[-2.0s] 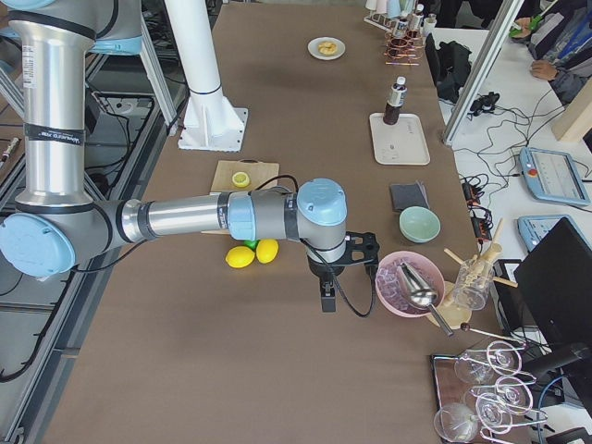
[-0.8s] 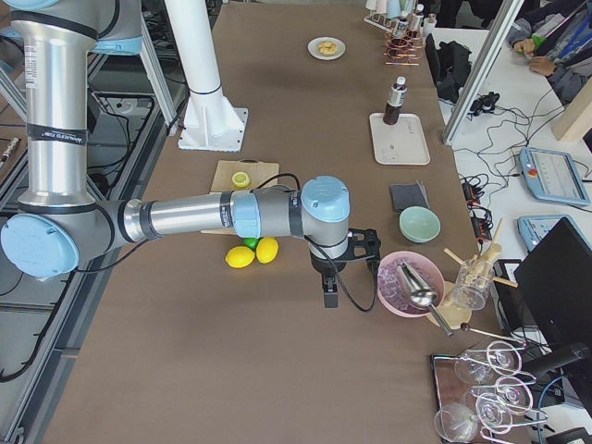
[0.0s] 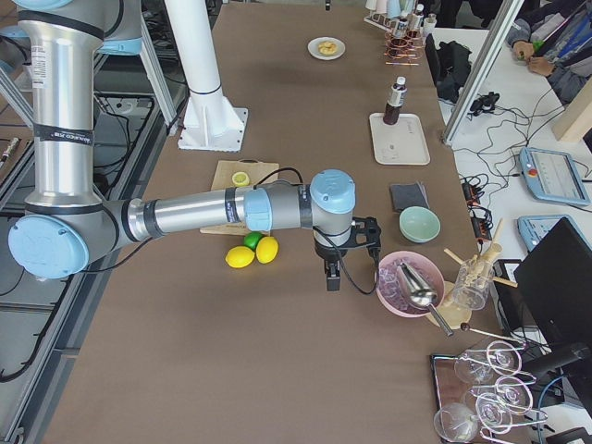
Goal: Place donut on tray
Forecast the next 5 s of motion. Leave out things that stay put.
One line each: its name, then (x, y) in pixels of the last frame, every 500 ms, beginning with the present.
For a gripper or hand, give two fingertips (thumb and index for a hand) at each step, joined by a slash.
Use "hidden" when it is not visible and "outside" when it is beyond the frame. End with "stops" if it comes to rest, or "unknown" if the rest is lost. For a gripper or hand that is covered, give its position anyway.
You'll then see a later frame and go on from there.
white plate with donut: (327, 48) (327, 48) (327, 48) (327, 48) (327, 48) (327, 48) (327, 48) (326, 48) (327, 50) (332, 54) (342, 58)
robot's left gripper: (326, 4)/(325, 11) (326, 14)/(325, 22) (326, 24)/(324, 31) (327, 29)/(326, 36) (328, 34)/(326, 40) (326, 37)/(325, 42) (326, 39)/(324, 43) (325, 41)/(324, 44) (325, 43)/(325, 43) (330, 45)/(330, 45) (338, 47)/(338, 47)
robot's right gripper: (329, 258)/(332, 290) (328, 243)/(333, 273) (325, 243)/(330, 272) (325, 242)/(329, 272) (330, 241)/(330, 271) (331, 242)/(330, 271) (331, 241)/(330, 271) (331, 241)/(330, 271) (331, 240)/(330, 269) (332, 237)/(332, 267) (333, 235)/(333, 265)

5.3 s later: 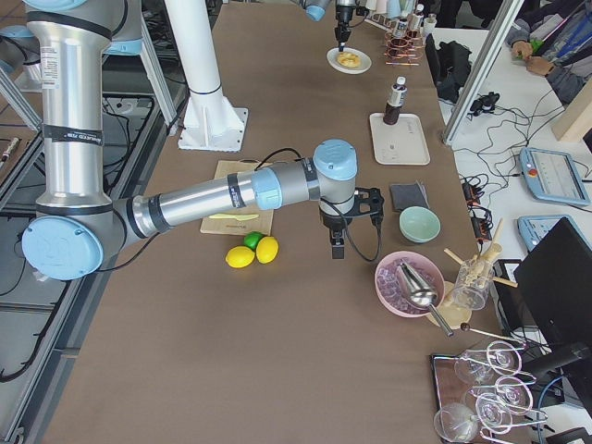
white plate with donut: (349, 60) (345, 72) (339, 85) (339, 95) (339, 102) (339, 106) (339, 110) stops
hand on the right: (530, 58)/(526, 62) (533, 57)/(529, 60) (537, 47)/(533, 52) (538, 51)/(533, 56) (536, 55)/(532, 60) (534, 55)/(529, 60) stops
robot's left gripper: (338, 53)/(338, 53) (333, 65)/(333, 65) (326, 75)/(326, 75) (323, 86)/(324, 86) (322, 99)/(323, 99) (322, 102)/(323, 103) stops
robot's right gripper: (335, 228)/(337, 258) (338, 214)/(343, 242) (347, 182)/(352, 207) (348, 151)/(348, 172) (340, 132)/(337, 150) (335, 124)/(331, 141) (331, 121)/(328, 137) (331, 122)/(328, 136) (329, 124)/(328, 133) stops

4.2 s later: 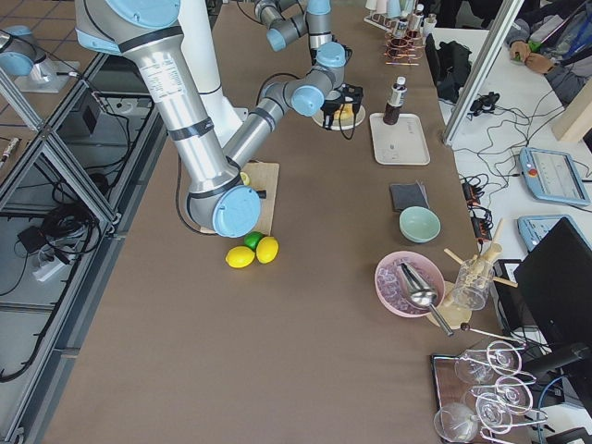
white plate with donut: (339, 113) (337, 112) (335, 111) (343, 112) (353, 113) (379, 122) (399, 130) (400, 134) (400, 138) stops
robot's left gripper: (322, 103)/(322, 104) (321, 103)/(322, 103) (317, 98)/(327, 102) (315, 88)/(325, 91) (310, 75)/(320, 77) (308, 68)/(318, 71) (309, 66)/(320, 69) (310, 66)/(321, 68) (310, 66)/(321, 69) (310, 66)/(321, 69) (315, 58)/(323, 64)
robot's right gripper: (329, 128)/(328, 129) (329, 128)/(328, 129) (327, 127)/(327, 128) (331, 129)/(331, 130) (353, 126)/(353, 127) (377, 137)/(377, 137) (388, 146)/(388, 147) (386, 148)/(386, 148) (383, 147)/(383, 147) (391, 139)/(382, 147) (390, 130)/(380, 147)

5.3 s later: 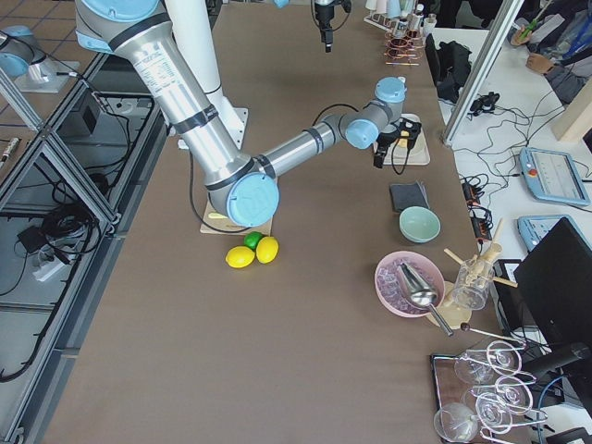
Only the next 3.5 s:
robot's left gripper: (322, 46)/(326, 55) (330, 33)/(328, 43) (335, 19)/(330, 28) (333, 0)/(326, 9) outside/(320, 6) stops
robot's right gripper: (386, 146)/(379, 166) (376, 190)/(375, 215) (361, 245)/(366, 274) (350, 269)/(357, 300) (344, 276)/(350, 307) (343, 273)/(350, 304) (345, 271)/(352, 302) (344, 266)/(351, 297)

